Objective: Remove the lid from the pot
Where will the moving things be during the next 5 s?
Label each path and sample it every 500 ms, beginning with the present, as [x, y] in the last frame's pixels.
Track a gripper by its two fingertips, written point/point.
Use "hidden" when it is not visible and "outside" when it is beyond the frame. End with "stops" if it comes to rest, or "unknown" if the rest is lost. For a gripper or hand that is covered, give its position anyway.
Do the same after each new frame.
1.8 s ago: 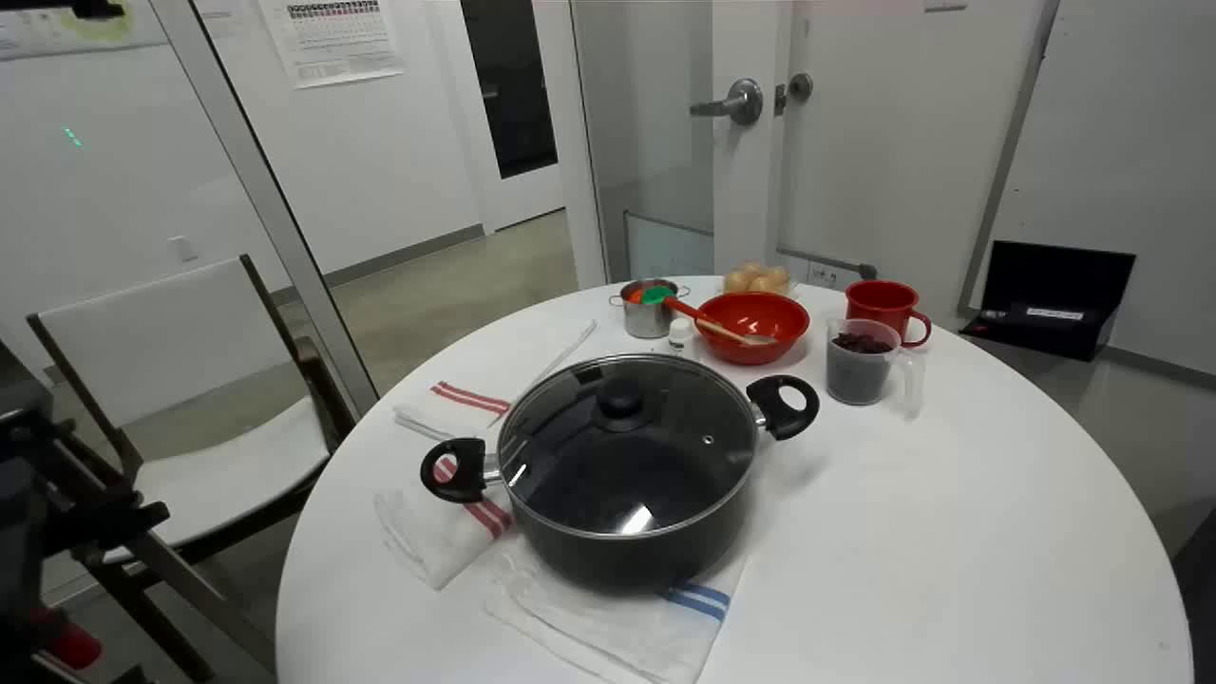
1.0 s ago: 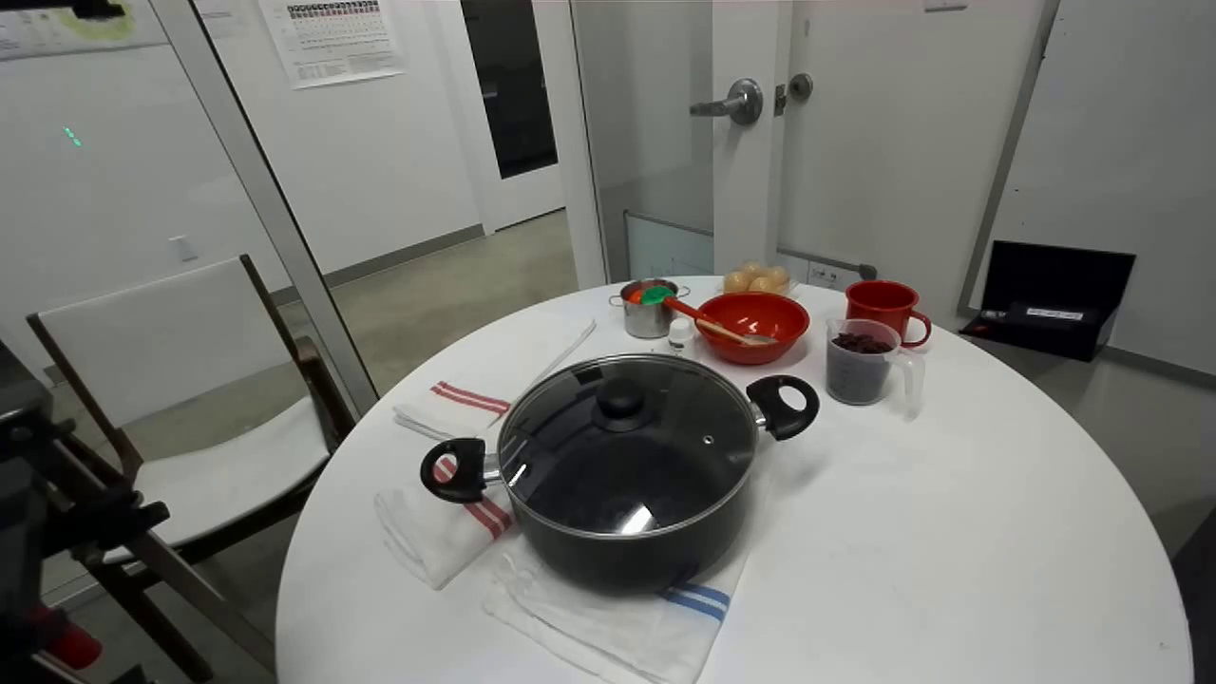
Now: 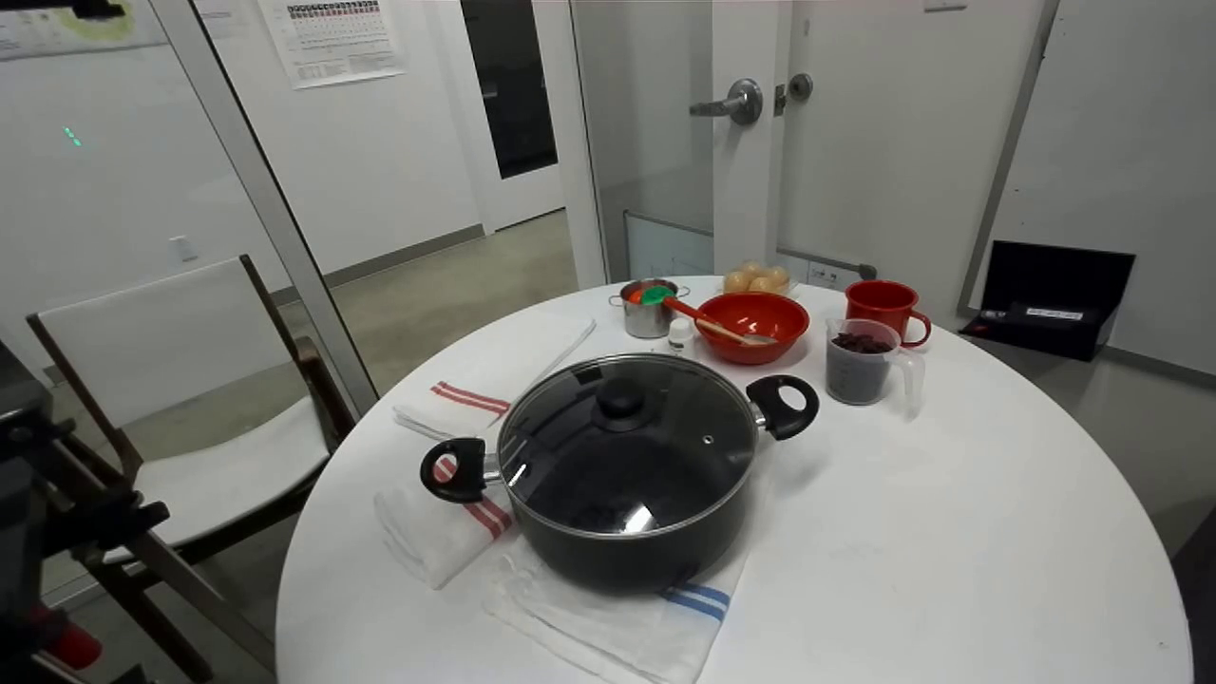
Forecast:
gripper: outside outside/[461, 16] [649, 133]/[539, 140] [677, 225]/[579, 219] [683, 307]/[593, 293] [670, 380]/[586, 358] [660, 413]/[578, 385] [659, 417]/[578, 389] [648, 416]/[594, 398] [644, 413]/[600, 398] [649, 411]/[605, 397]

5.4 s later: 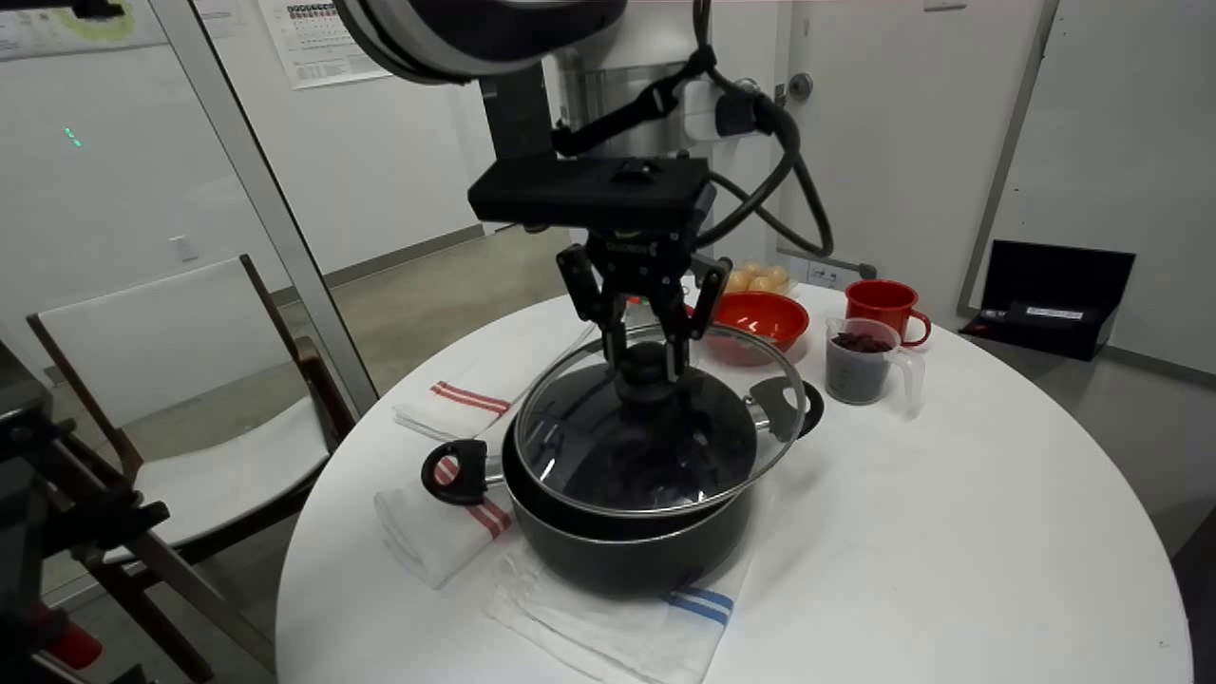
glass lid with black knob: [659, 418] [677, 318] [638, 228] [578, 233] [562, 256] [521, 288] [518, 331] [524, 369] [528, 379] stops
gripper: [672, 380]/[623, 370] [692, 272]/[641, 275] [640, 182]/[596, 195] [595, 194]/[553, 206] [574, 222]/[534, 232] [527, 256]/[492, 265] [528, 301]/[497, 309] [536, 349]/[506, 356] [540, 353]/[510, 360] [548, 346]/[494, 358] [548, 328]/[493, 343]

